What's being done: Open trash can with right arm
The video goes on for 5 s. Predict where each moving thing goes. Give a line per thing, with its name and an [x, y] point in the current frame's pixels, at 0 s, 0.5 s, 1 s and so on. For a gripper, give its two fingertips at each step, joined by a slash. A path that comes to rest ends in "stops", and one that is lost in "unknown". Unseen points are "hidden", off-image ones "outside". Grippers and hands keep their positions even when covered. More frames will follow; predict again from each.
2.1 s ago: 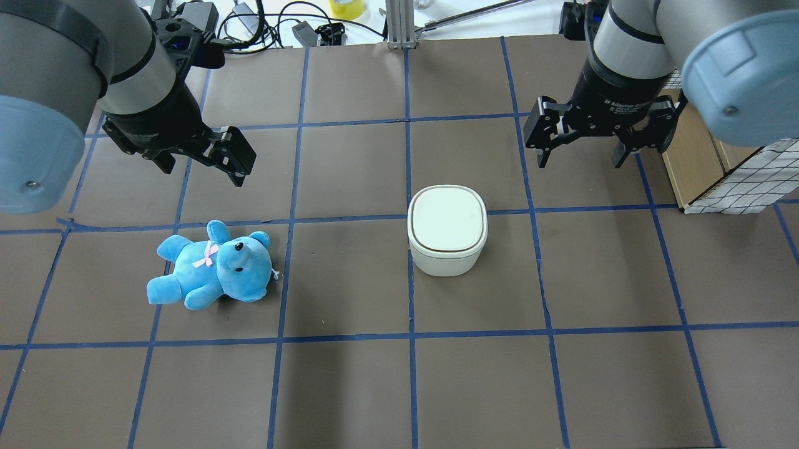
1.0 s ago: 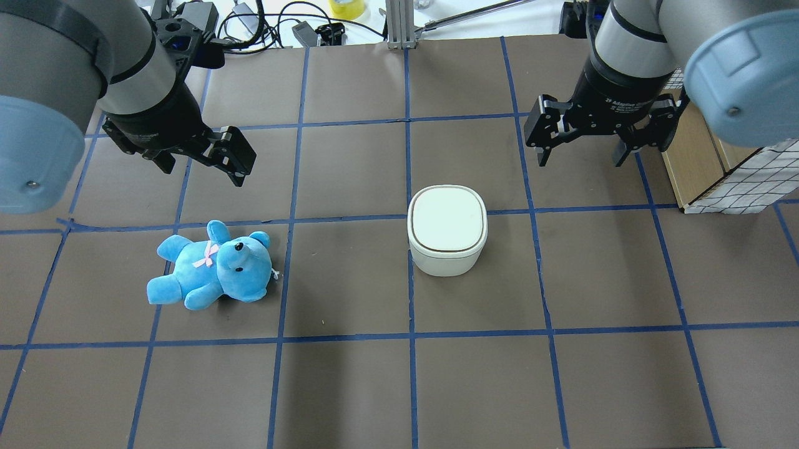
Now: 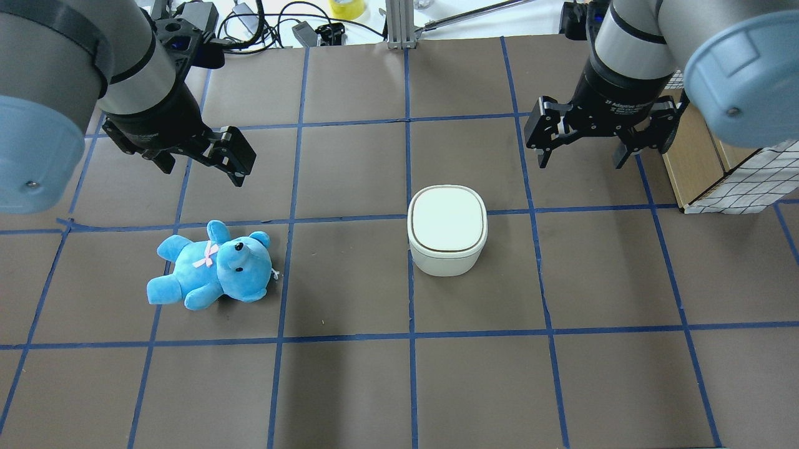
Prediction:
robot's right gripper: [544, 163]/[614, 164] [544, 165]/[613, 166] [544, 166]/[613, 167] [544, 166]/[612, 167] [543, 165]/[611, 166] [542, 171]/[589, 173] [542, 187]/[542, 187] [501, 196]/[501, 196] [481, 205]/[481, 205] [477, 214]/[477, 214] [475, 218]/[475, 218]

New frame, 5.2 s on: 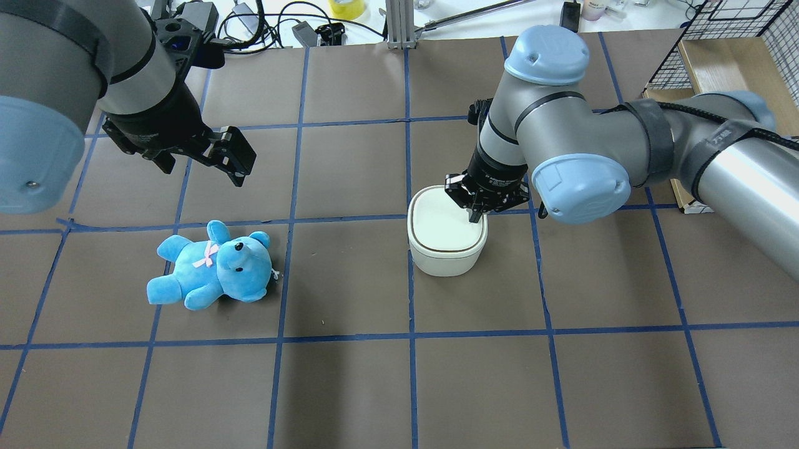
robot's right gripper: [475, 218]/[475, 218] [474, 219]/[474, 219] [475, 221]/[475, 221] [477, 208]/[477, 208] [485, 185]/[498, 186] [494, 176]/[549, 179] [524, 175]/[587, 177] [541, 167]/[607, 168] [546, 168]/[615, 169] stops

